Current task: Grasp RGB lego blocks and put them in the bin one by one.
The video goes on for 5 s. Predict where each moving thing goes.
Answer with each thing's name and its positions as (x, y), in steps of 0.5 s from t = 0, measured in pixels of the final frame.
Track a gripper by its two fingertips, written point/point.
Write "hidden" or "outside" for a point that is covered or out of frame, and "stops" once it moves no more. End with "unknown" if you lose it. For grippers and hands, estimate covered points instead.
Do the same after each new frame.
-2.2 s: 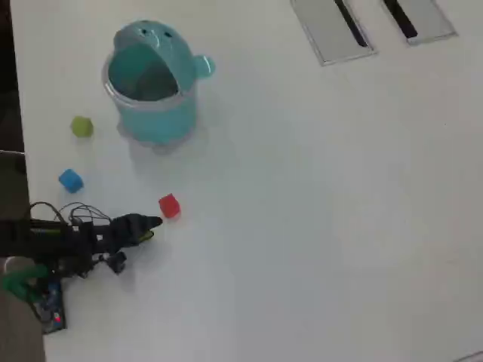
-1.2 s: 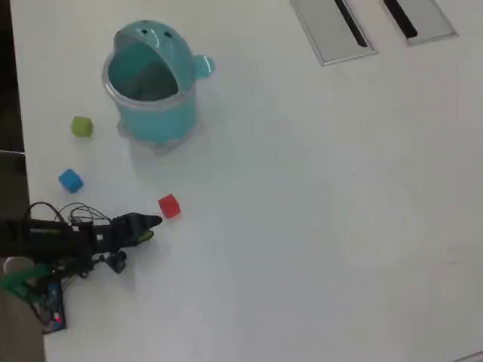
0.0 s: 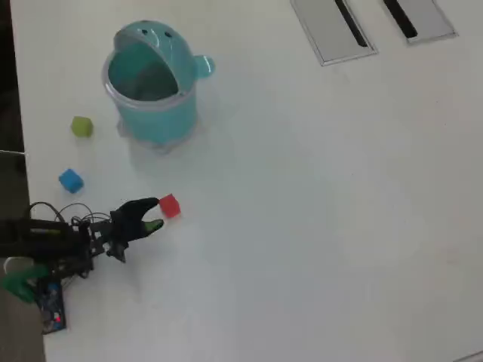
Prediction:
red block: (170, 206) (170, 206) (170, 206) (170, 206) (170, 206) (170, 206) (169, 198) (155, 177) (137, 166) (128, 157) (122, 143)
gripper: (160, 204)/(161, 217) (148, 182)/(155, 196) (137, 173)/(146, 184) (147, 185)/(156, 197) (162, 197)/(169, 209) (165, 203)/(172, 214) (171, 204)/(175, 211) (155, 171)/(161, 177) (128, 146)/(136, 151) (121, 128)/(131, 134) (112, 90)/(123, 94)

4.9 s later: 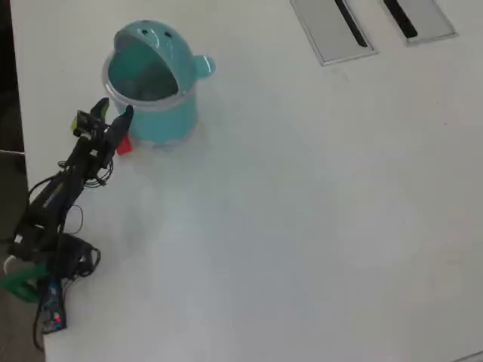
gripper: (114, 97)/(125, 101) (116, 70)/(127, 73) (130, 67)/(141, 70) (113, 84)/(129, 88) (111, 127)/(126, 131) (102, 137)/(117, 138) (107, 144)/(121, 143) (115, 146)/(129, 145) (120, 146)/(134, 146) (123, 147)/(133, 147) (121, 146)/(129, 146)

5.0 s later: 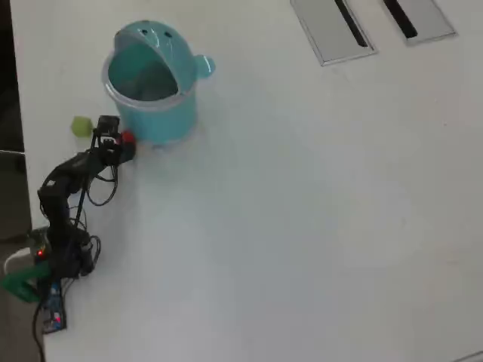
gripper: (121, 146)/(129, 146) (114, 135)/(125, 136) (114, 137)/(125, 137) (119, 139)/(130, 139) (123, 142)/(134, 142) (124, 146)/(135, 146) (126, 158)/(138, 159) (125, 145)/(136, 146) (117, 145)/(129, 145) (117, 140)/(129, 140) (109, 133)/(121, 133)

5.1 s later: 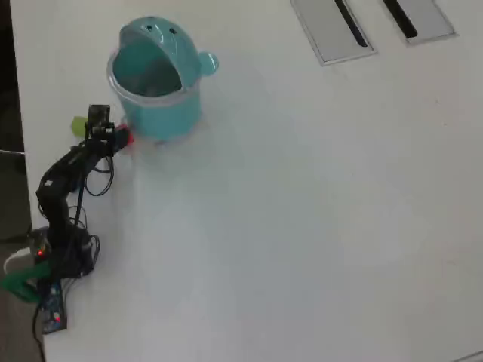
red block: (125, 135) (124, 134) (123, 134) (122, 133) (115, 127) (105, 106) (98, 72) (142, 83) (163, 95) stops
gripper: (109, 134)/(121, 134) (120, 136)/(132, 136) (117, 139)/(129, 139) (120, 134)/(128, 135) (113, 130)/(121, 131) (101, 113)/(110, 114) (97, 70)/(107, 72) (126, 65)/(134, 67) (121, 70)/(134, 70) (118, 75)/(131, 75) (114, 90)/(127, 89)

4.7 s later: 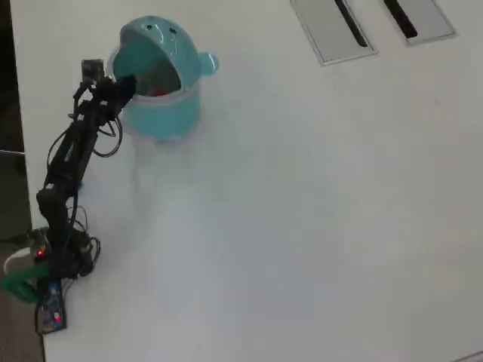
green block: hidden hidden hidden (82, 127) (82, 127) (82, 127) (83, 127) (91, 114) (99, 100) (109, 86) (115, 77)
gripper: (116, 80)/(129, 79) (111, 93)/(124, 92) (99, 121)/(113, 119) (81, 143)/(95, 140) (66, 128)/(80, 124) (75, 125)/(89, 123) (75, 128)/(88, 127) (87, 131)/(95, 131) (90, 114)/(99, 115) (105, 73)/(114, 76) (119, 54)/(128, 57)

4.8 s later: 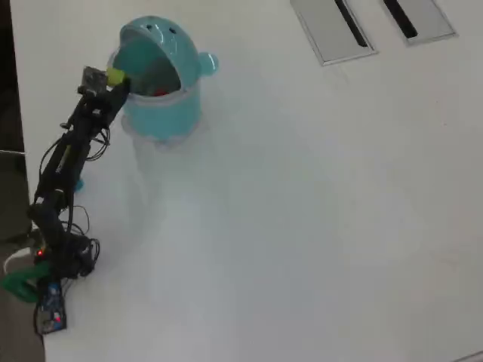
blue block: (71, 181) (71, 181) (71, 181) (71, 181) hidden (71, 181) (71, 181) (72, 177) (73, 172) stops
gripper: (113, 73)/(122, 75) (119, 49)/(132, 51) (80, 78)/(96, 78) (71, 136)/(87, 135) (55, 164)/(72, 160) (61, 180)/(76, 176) (64, 181)/(79, 177) (67, 183)/(80, 179) (72, 176)/(80, 174) (69, 174)/(79, 172) (65, 167)/(78, 164)

